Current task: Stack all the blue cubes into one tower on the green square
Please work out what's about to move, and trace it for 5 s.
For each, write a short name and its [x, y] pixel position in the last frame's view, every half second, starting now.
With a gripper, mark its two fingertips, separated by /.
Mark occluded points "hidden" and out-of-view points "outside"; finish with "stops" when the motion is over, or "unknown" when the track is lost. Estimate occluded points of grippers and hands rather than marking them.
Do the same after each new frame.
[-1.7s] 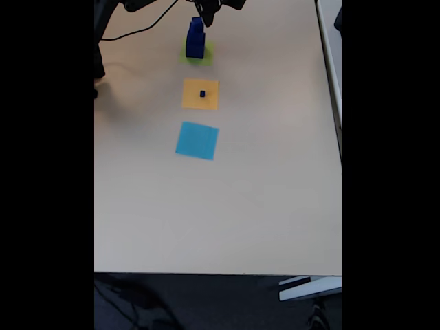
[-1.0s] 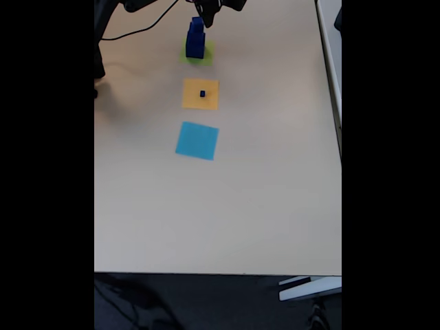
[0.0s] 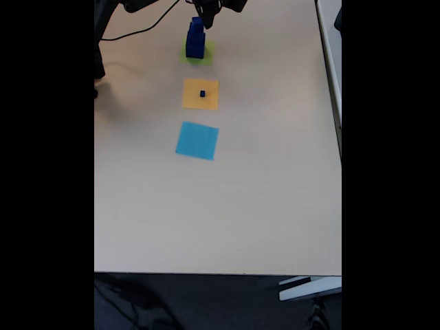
gripper: [209, 27]/[209, 27] [209, 27]/[209, 27] [212, 27]/[212, 27] [214, 23]/[214, 23] [213, 22]/[213, 22] [211, 23]/[211, 23] [209, 25]/[209, 25] [207, 27]/[207, 27] [211, 32]/[211, 32] [239, 19]/[239, 19] [252, 6]/[256, 13]

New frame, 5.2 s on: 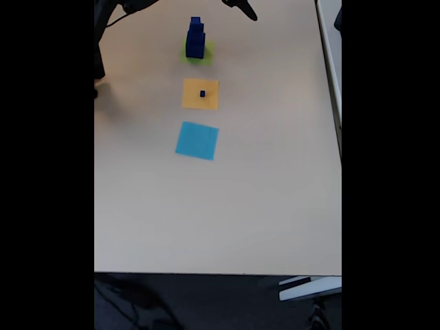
gripper: [250, 5]/[257, 18] outside/[248, 14] [222, 0]/[224, 19] [206, 10]/[210, 27] [201, 14]/[206, 29] [197, 15]/[201, 28] [197, 17]/[200, 30] [199, 22]/[201, 31] [200, 23]/[202, 29] [201, 24]/[202, 30] [202, 19]/[203, 24]

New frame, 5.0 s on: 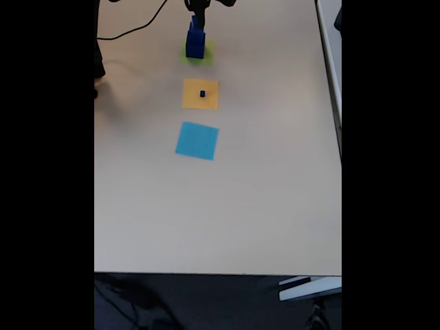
gripper: [202, 19]/[203, 24] [202, 16]/[202, 22] [204, 19]/[204, 24] [204, 19]/[204, 25] [203, 22]/[202, 27] [202, 22]/[202, 31] [218, 21]/[221, 36] [239, 20]/[243, 34] [221, 63]/[225, 77] [211, 75]/[215, 87] [204, 83]/[208, 95]

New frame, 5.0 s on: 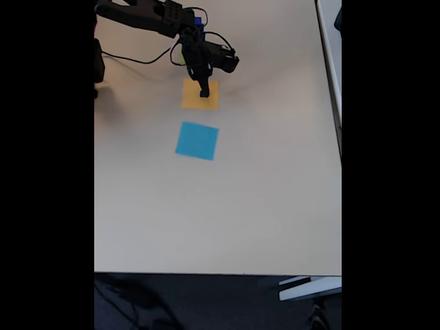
tiny blue cube: [202, 93] [202, 93] hidden hidden hidden hidden hidden hidden [203, 13] [201, 15] [199, 17]
gripper: [204, 83]/[208, 95] [205, 88]/[208, 99] [203, 89]/[205, 96] [203, 89]/[204, 90] [212, 79]/[212, 80] [211, 53]/[212, 54] [217, 18]/[217, 19] [214, 7]/[214, 9] [207, 10]/[207, 12] [203, 12]/[203, 14] [199, 18]/[198, 19]

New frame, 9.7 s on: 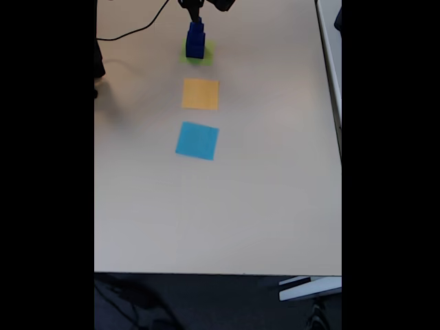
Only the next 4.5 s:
gripper: [199, 18]/[199, 22] [199, 17]/[199, 21] [200, 16]/[199, 20] [200, 16]/[200, 20] [205, 19]/[206, 25] outside/[222, 4] outside outside outside [207, 1]/[207, 1]

